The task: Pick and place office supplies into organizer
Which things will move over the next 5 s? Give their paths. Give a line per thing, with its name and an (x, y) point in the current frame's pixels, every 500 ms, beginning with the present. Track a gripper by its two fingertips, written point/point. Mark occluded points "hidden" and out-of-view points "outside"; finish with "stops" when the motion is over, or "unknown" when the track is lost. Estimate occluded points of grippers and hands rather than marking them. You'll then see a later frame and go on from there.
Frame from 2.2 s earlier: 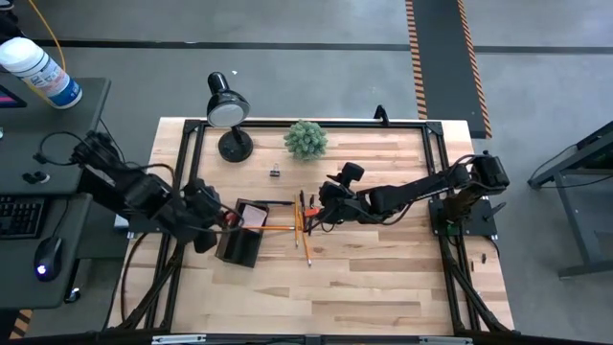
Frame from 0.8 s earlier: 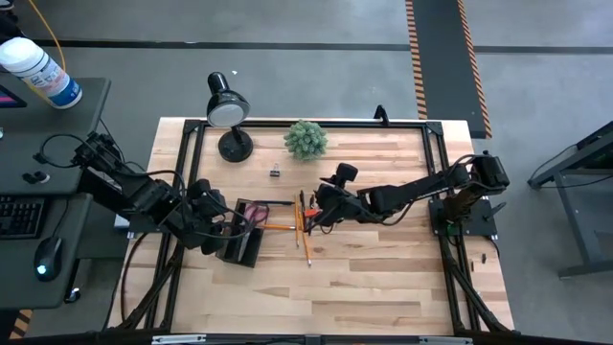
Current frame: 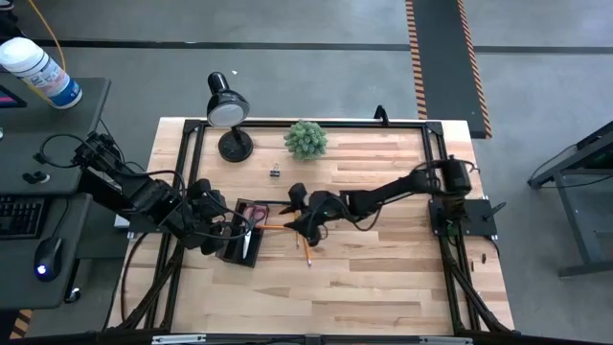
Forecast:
robot's right gripper: (282, 225)/(278, 215) (267, 224)/(262, 215) (263, 223)/(259, 216) (262, 222)/(258, 215) (261, 221)/(258, 214) (260, 222)/(257, 218) (259, 220)/(259, 220) (261, 218)/(261, 218) (270, 222)/(268, 218) (272, 221)/(269, 217) (267, 224)/(263, 220)

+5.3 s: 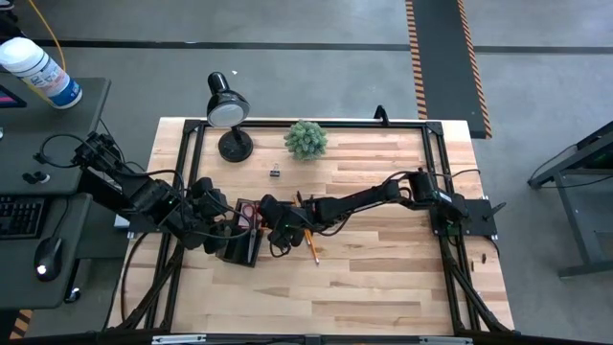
red-handled scissors: (253, 226) (253, 226) (253, 226) (253, 226) (251, 222) (250, 215) (248, 206) (242, 215) (235, 206) stops
robot's left gripper: (233, 210)/(236, 220) (233, 209)/(236, 220) (233, 209)/(236, 220) (233, 209)/(236, 220) (233, 209)/(236, 220) (233, 209)/(236, 220) (233, 210)/(235, 220) (232, 204)/(234, 215) (230, 195)/(231, 207) (230, 193)/(231, 205) (226, 191)/(228, 203)
robot's right gripper: (266, 225)/(262, 221) (265, 223)/(261, 219) (264, 222)/(260, 218) (263, 221)/(259, 217) (260, 217)/(258, 215) (260, 209)/(259, 208) (258, 202)/(257, 201) (251, 209)/(250, 208) (242, 200)/(241, 201) (236, 208)/(235, 208) (236, 202)/(235, 202)

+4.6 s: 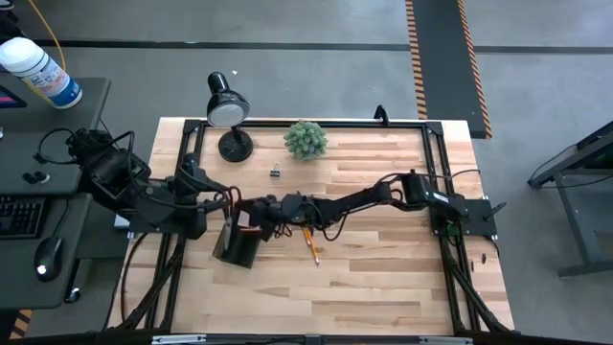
red-handled scissors: (231, 210) (232, 209) (231, 215) (226, 220) (221, 225) (224, 227) stops
robot's right gripper: (235, 204)/(234, 204) (235, 203)/(235, 204) (235, 211)/(234, 211) (225, 215)/(225, 215) (228, 219)/(227, 219) (231, 217)/(227, 219) (233, 216)/(228, 218) (233, 221)/(226, 223) (231, 217)/(225, 219) (232, 204)/(226, 205) (243, 182)/(238, 174)

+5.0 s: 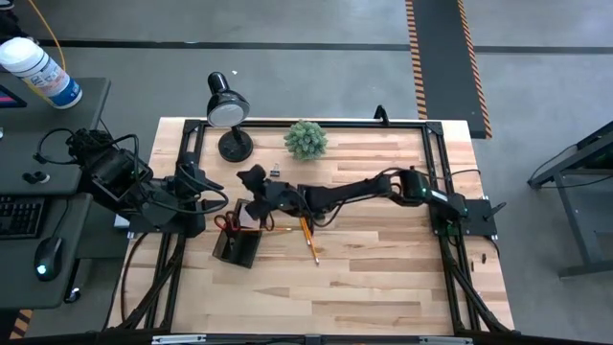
robot's right gripper: (243, 182)/(238, 174) (272, 183)/(266, 171) (302, 192)/(300, 178) (292, 220)/(290, 204) (277, 234)/(276, 219) (272, 236)/(272, 222) (272, 234)/(272, 221) (271, 235)/(271, 225) (271, 234)/(271, 225) (272, 232)/(272, 228) (274, 224)/(274, 223)

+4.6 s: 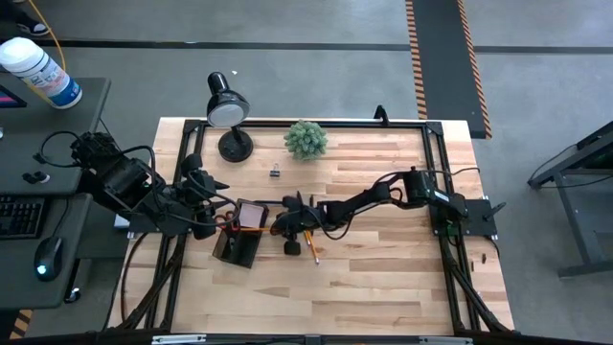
yellow pencil: (266, 229) (267, 224) (279, 209) (311, 198) (323, 193) (313, 207) (302, 208) (299, 204) (299, 205) (295, 205) (294, 203)
robot's left gripper: (230, 188)/(232, 200) (229, 188)/(232, 200) (229, 189)/(232, 201) (235, 189)/(238, 200) (262, 191)/(266, 203) (282, 194)/(285, 207) (289, 206)/(288, 220) (287, 199)/(288, 213) (288, 197)/(288, 211) (295, 194)/(296, 207) (295, 192)/(296, 204)
robot's right gripper: (272, 230)/(272, 229) (275, 224)/(275, 223) (284, 211)/(284, 210) (326, 187)/(326, 186) (328, 193)/(328, 192) (316, 210)/(316, 208) (306, 207)/(306, 205) (305, 205)/(305, 204) (305, 206)/(305, 205) (301, 207)/(301, 206) (300, 203)/(301, 202)

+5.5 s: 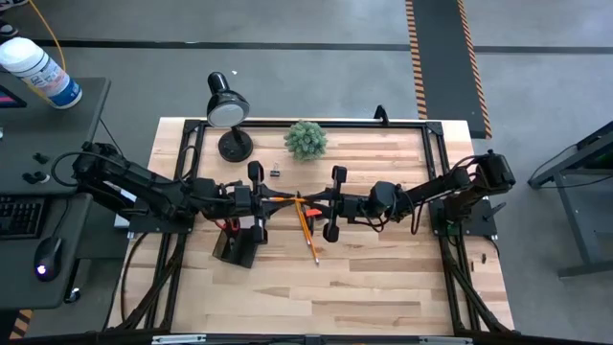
yellow pencil: (293, 199) (294, 199) (286, 195) (270, 210) (254, 226) (240, 235) (232, 235) (228, 236) hidden hidden hidden
robot's left gripper: (295, 197)/(295, 199) (295, 198)/(295, 198) (287, 193)/(287, 193) (271, 202)/(271, 203) (256, 222)/(256, 222) (245, 230)/(245, 230) (237, 227)/(237, 227) (235, 227)/(235, 227) (230, 236)/(230, 236) (231, 242)/(232, 243) (231, 241)/(234, 249)
robot's right gripper: (301, 202)/(301, 201) (299, 205)/(301, 195) (301, 201)/(305, 186) (303, 199)/(307, 184) (302, 208)/(304, 193) (304, 230)/(301, 216) (300, 231)/(298, 217) (298, 230)/(296, 215) stops

